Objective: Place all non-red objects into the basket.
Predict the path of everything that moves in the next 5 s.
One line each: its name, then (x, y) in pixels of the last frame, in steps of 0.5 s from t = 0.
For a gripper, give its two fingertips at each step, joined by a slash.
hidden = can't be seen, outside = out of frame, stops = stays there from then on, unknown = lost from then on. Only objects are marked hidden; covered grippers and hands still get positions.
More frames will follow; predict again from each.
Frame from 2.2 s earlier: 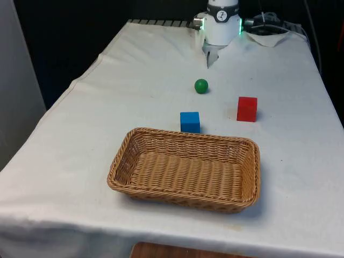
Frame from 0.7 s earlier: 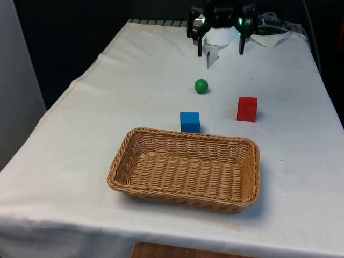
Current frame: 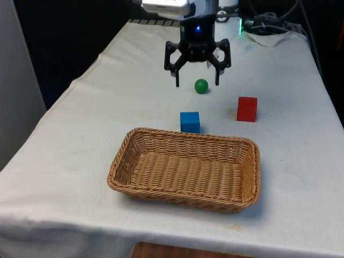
blue cube: (190, 124) (190, 124) (190, 124) (190, 124) (190, 124) (190, 124) (190, 124) (190, 124) (194, 116) (200, 106) (207, 113)
black two-finger gripper: (178, 87)/(217, 85) (175, 101)/(214, 100) (173, 113)/(211, 114) (172, 122)/(209, 123) (172, 124)/(208, 126) (174, 125)/(206, 127) (176, 127)/(204, 128) (179, 128)/(201, 129) (182, 119)/(205, 120) (187, 109)/(212, 110) (194, 116)/(219, 117)

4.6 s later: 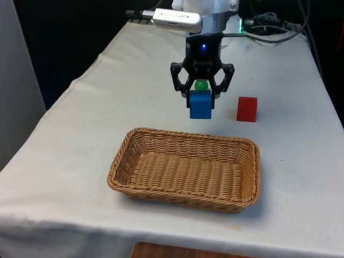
blue cube: (200, 104) (208, 114) (215, 123) (210, 139) (204, 151) (203, 162) stops
black two-finger gripper: (188, 108)/(213, 109) (194, 117)/(220, 118) (201, 127)/(228, 128) (195, 142)/(223, 145) (190, 154)/(217, 157) (181, 152)/(223, 156) (180, 141)/(226, 145) (181, 119)/(229, 122) (182, 93)/(231, 96) (183, 69)/(230, 71) (181, 61)/(226, 63)

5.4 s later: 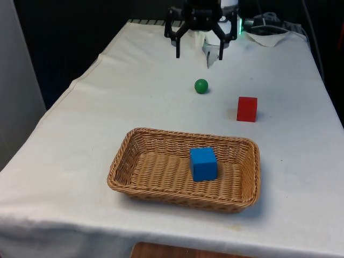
green ball: (201, 86) (201, 86) (201, 86) (201, 86) (201, 86) (201, 86) (201, 86) (201, 86) (202, 86) (203, 81) (205, 74)
black two-finger gripper: (178, 58)/(220, 60) (176, 63)/(216, 65) (175, 66)/(211, 68) (175, 70)/(208, 72) (176, 74)/(208, 76) (180, 79)/(211, 80) (184, 83)/(215, 84) (188, 88)/(217, 88) (193, 90)/(213, 90) (195, 87)/(212, 87) (197, 80)/(215, 79)

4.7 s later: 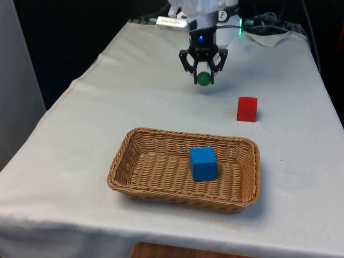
green ball: (204, 78) (206, 71) (209, 66) (210, 63) (210, 67) (208, 78) (200, 97) (190, 119) (174, 137) (158, 152) (153, 160)
black two-finger gripper: (196, 84)/(213, 84) (197, 77)/(216, 76) (199, 73)/(220, 71) (200, 71)/(222, 69) (199, 75)/(222, 73) (196, 86)/(220, 84) (188, 105)/(213, 104) (177, 126)/(202, 127) (161, 144)/(186, 147) (144, 153)/(173, 158) (137, 148)/(175, 155)

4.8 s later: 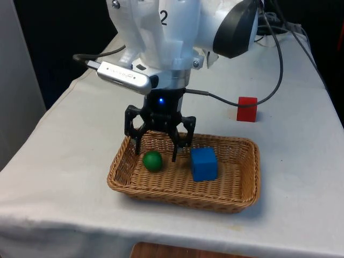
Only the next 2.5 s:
black two-finger gripper: (137, 155)/(174, 161) (138, 139)/(178, 145) (139, 123)/(181, 129) (144, 106)/(188, 111) (153, 88)/(197, 92) (159, 78)/(203, 80)

